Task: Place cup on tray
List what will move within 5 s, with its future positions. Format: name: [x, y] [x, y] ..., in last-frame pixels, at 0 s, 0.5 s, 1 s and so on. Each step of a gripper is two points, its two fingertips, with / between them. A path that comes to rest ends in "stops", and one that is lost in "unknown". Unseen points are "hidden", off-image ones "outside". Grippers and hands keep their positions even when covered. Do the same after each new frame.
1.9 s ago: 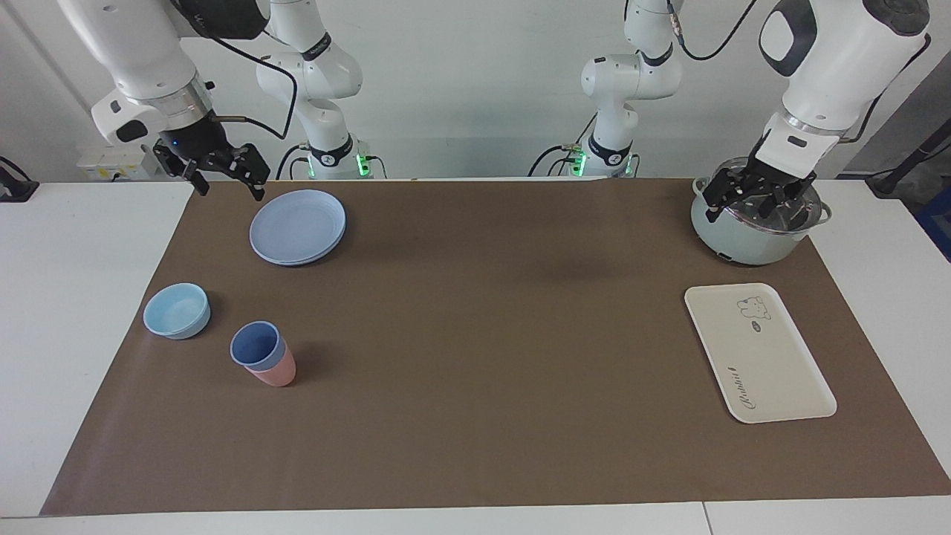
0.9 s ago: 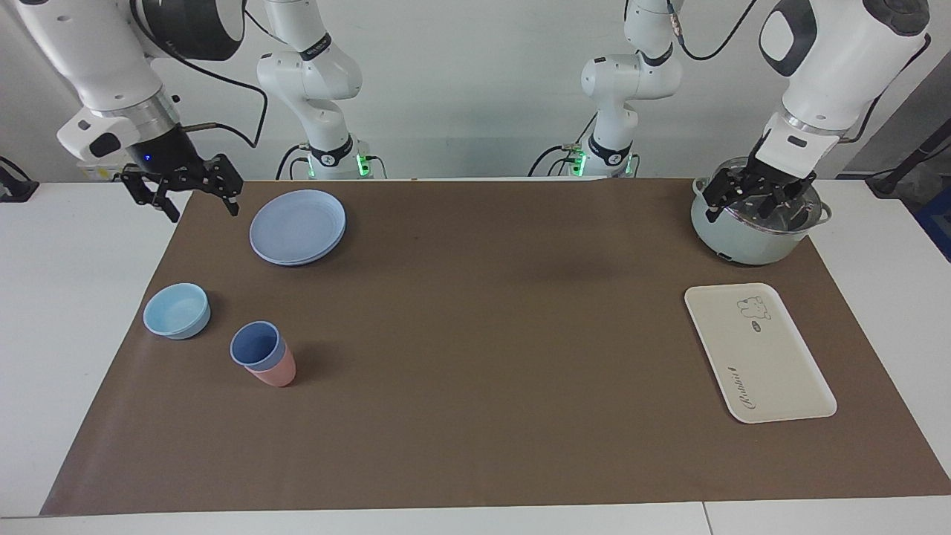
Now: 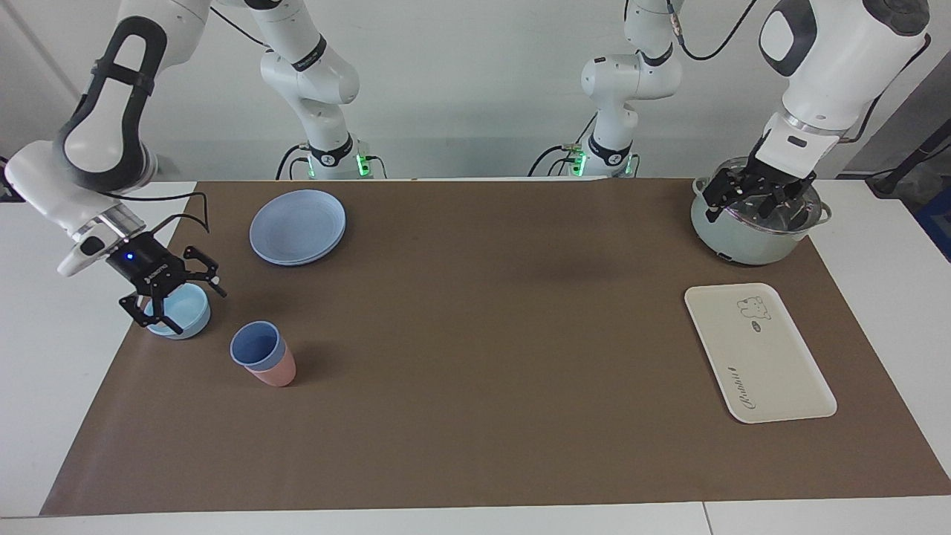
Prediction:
blue cup: [263, 352] [263, 352] [263, 352] [264, 353] [266, 354] [266, 352] [265, 348] [258, 314] [321, 287] [374, 265] [401, 255]
pink cup: [269, 361] [269, 361] [269, 361] [271, 362] [272, 362] [272, 361] [271, 357] [259, 320] [309, 288] [356, 267] [377, 255]
robot's left gripper: [714, 217]/[762, 213] [714, 217]/[762, 213] [714, 217]/[762, 213] [714, 217]/[762, 213] [710, 216]/[759, 213] [712, 209]/[762, 205] [708, 208]/[759, 204] [685, 209]/[734, 208] [586, 226]/[620, 236] [471, 262]/[502, 274] [429, 252]/[458, 264]
robot's right gripper: [182, 332]/[223, 298] [210, 361]/[247, 326] [224, 371]/[261, 337] [245, 376]/[282, 341] [247, 375]/[284, 342] [261, 378]/[298, 345] [261, 376]/[294, 346] [245, 344]/[279, 311] [296, 312]/[328, 281] [366, 282]/[393, 253] [378, 276]/[402, 248]

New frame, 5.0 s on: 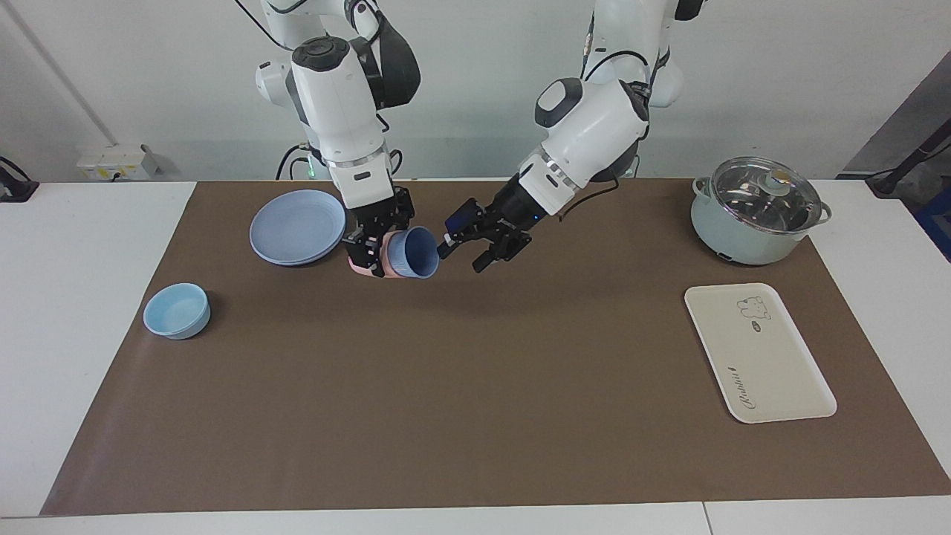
blue cup: [403, 254] [400, 254] [400, 251] [481, 259] [655, 303] [756, 319] [795, 313] [789, 340] [786, 349] stops
pink cup: [379, 254] [376, 254] [376, 253] [372, 259] [334, 275] [274, 324] [271, 346] [266, 361] stops
robot's left gripper: [428, 253]/[457, 264] [416, 260]/[434, 268] [421, 262]/[424, 263] [506, 265]/[509, 266] [707, 307]/[710, 307] [787, 318]/[791, 318] [828, 313]/[831, 313] [811, 342]/[814, 341] [810, 347]/[830, 345] [778, 313]/[818, 316] [736, 255]/[782, 262]
robot's right gripper: [378, 276]/[402, 248] [377, 276]/[402, 248] [374, 275]/[399, 246] [369, 276]/[395, 248] [311, 302]/[349, 272] [262, 347]/[300, 315] [256, 373]/[294, 344] [249, 383]/[283, 355] [252, 383]/[290, 352] [240, 376]/[282, 344] [225, 341]/[268, 306]

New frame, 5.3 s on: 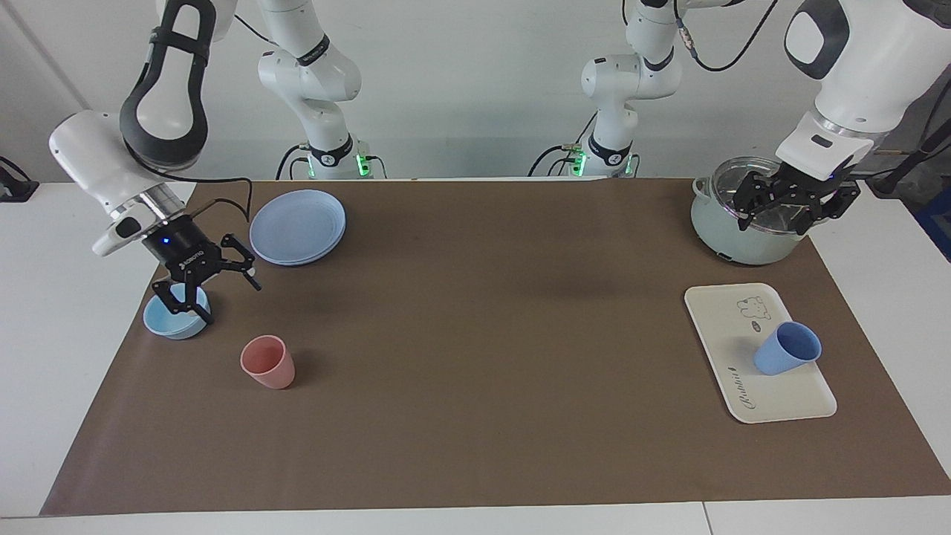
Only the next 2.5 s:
robot's right gripper: [214, 323]/[259, 291] [229, 296]/[279, 274] [263, 279]/[315, 267] [293, 234]/[343, 233] [227, 193]/[279, 198] [209, 189]/[263, 190]

